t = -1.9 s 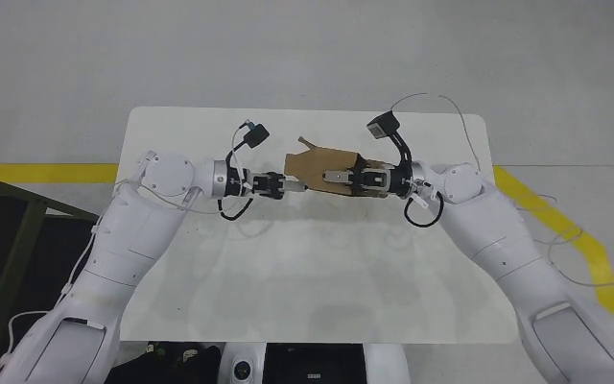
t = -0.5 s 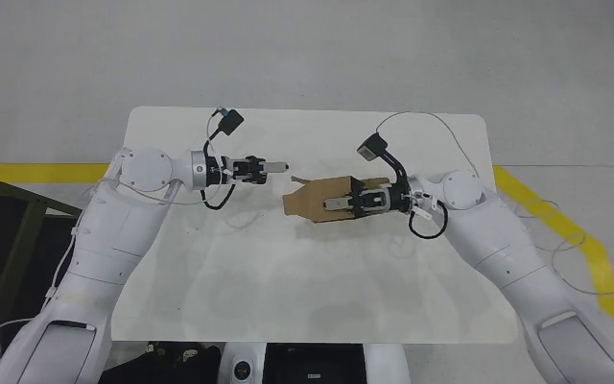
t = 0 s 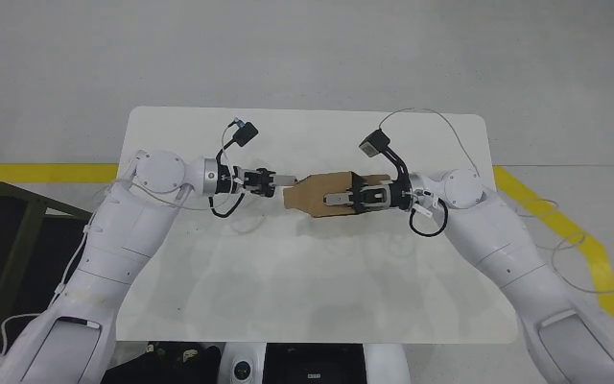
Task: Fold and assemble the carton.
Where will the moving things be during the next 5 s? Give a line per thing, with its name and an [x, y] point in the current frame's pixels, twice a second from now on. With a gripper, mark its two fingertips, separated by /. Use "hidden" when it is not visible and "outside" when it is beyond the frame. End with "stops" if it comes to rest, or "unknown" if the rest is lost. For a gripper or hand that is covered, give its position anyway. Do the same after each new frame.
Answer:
brown cardboard carton: [335, 195] [330, 195] [340, 188] [346, 185] [344, 184] [338, 183] [331, 183] [329, 183] [330, 186] [330, 190] [331, 194]
robot's left gripper: [274, 185]/[295, 181] [283, 189]/[306, 187] [283, 186]/[305, 184] [268, 174]/[287, 168] [277, 181]/[303, 183] [276, 184]/[301, 182] [280, 186]/[303, 184] [287, 190]/[305, 186] [292, 189]/[309, 185] [293, 190]/[311, 185] [277, 175]/[297, 178]
robot's right gripper: [324, 199]/[323, 199] [319, 200]/[319, 200] [321, 196]/[321, 196] [338, 188]/[338, 188] [334, 187]/[334, 187] [324, 187]/[323, 187] [315, 187]/[315, 187] [313, 186]/[313, 186] [314, 185]/[314, 185] [315, 185]/[315, 185] [316, 194]/[316, 194]

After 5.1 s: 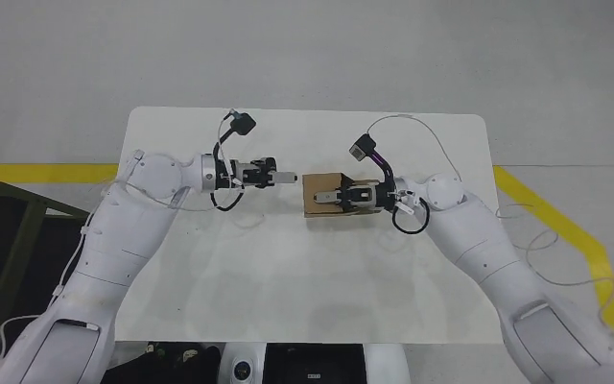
brown cardboard carton: [331, 195] [325, 193] [320, 191] [322, 194] [324, 201] [326, 197] [331, 198] [337, 200] [345, 200] [353, 200] [359, 200]
robot's left gripper: [275, 170]/[295, 178] [264, 182]/[292, 195] [274, 182]/[301, 194] [270, 178]/[298, 190] [254, 165]/[283, 192] [251, 167]/[278, 205] [252, 171]/[281, 209] stops
robot's right gripper: [314, 197]/[314, 197] [305, 191]/[305, 191] [301, 193]/[301, 193] [304, 198]/[304, 198] [307, 198]/[309, 202] [319, 190]/[321, 201] [327, 192]/[326, 202] [325, 201]/[326, 203] [334, 194]/[335, 198] [341, 191]/[342, 196] [349, 196]/[351, 202]

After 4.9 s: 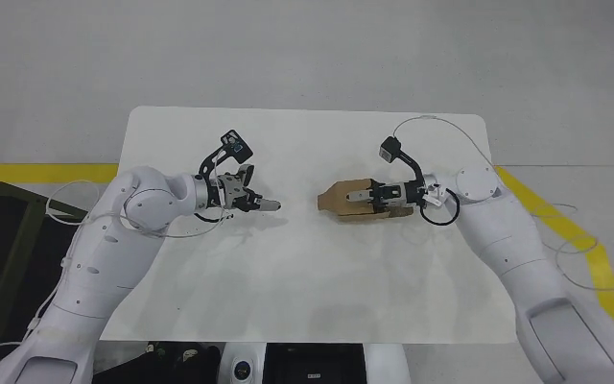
brown cardboard carton: [359, 200] [362, 200] [365, 200] [363, 199] [352, 197] [341, 196] [333, 196] [328, 196] stops
robot's left gripper: [251, 173]/[279, 208] [250, 173]/[278, 208] [251, 174]/[279, 209] [252, 175]/[280, 210] [251, 164]/[278, 196] [262, 162]/[289, 195] [272, 162]/[300, 194] [278, 163]/[305, 195] [279, 165]/[305, 195] [281, 166]/[305, 194] [260, 160]/[288, 190]
robot's right gripper: [348, 196]/[350, 202] [361, 194]/[364, 199] [371, 193]/[373, 198] [364, 196]/[364, 196] [357, 185]/[357, 185] [341, 191]/[341, 191] [334, 192]/[334, 192] [328, 191]/[328, 191] [326, 190]/[326, 190] [326, 189]/[326, 189] [324, 195]/[324, 195]

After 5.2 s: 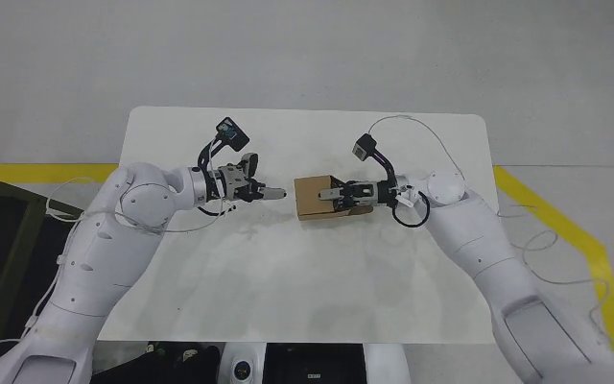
robot's left gripper: [256, 162]/[284, 196] [249, 169]/[277, 209] [261, 173]/[284, 221] [277, 174]/[296, 227] [281, 167]/[297, 222] [279, 166]/[296, 221] [283, 170]/[290, 228] [297, 172]/[303, 229] [305, 174]/[309, 231] stops
robot's right gripper: [318, 195]/[318, 195] [312, 196]/[314, 203] [333, 197]/[331, 207] [347, 205]/[342, 210] [341, 213]/[344, 212] [341, 209]/[341, 209] [344, 227]/[345, 227] [339, 224]/[339, 224] [330, 216]/[330, 216] [321, 209]/[321, 209] [334, 210]/[334, 210]

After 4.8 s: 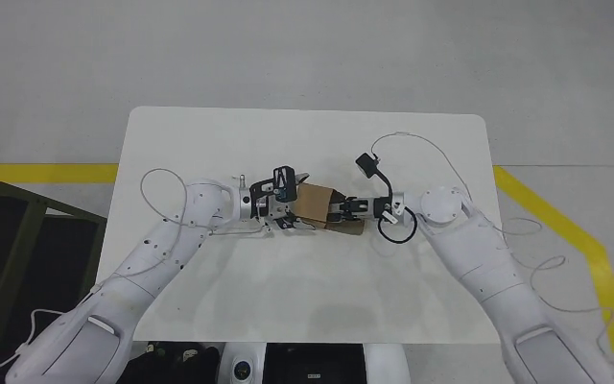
robot's right gripper: [324, 209]/[324, 209] [345, 202]/[345, 202] [332, 208]/[332, 208] [318, 211]/[318, 211] [324, 210]/[324, 210] [352, 213]/[356, 216] [360, 224]/[366, 228] [348, 225]/[356, 231] [337, 215]/[344, 220] [329, 210]/[335, 215] [325, 210]/[329, 215]

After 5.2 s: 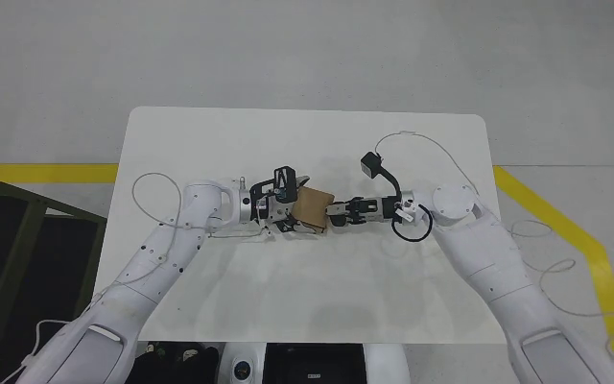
robot's left gripper: [307, 179]/[313, 235] [307, 179]/[313, 235] [306, 178]/[312, 234] [303, 178]/[310, 234] [304, 179]/[311, 235] [305, 180]/[312, 237] [304, 180]/[311, 236] [296, 174]/[305, 231] [258, 142]/[279, 196] [213, 106]/[247, 155] [199, 94]/[236, 142]
robot's right gripper: [326, 209]/[329, 214] [327, 209]/[330, 213] [330, 210]/[335, 213] [329, 210]/[334, 212] [324, 209]/[329, 211] [322, 206]/[329, 209] [328, 211]/[334, 214] [346, 202]/[350, 202] [380, 170]/[380, 157] [398, 143]/[416, 115] [409, 130]/[443, 100]

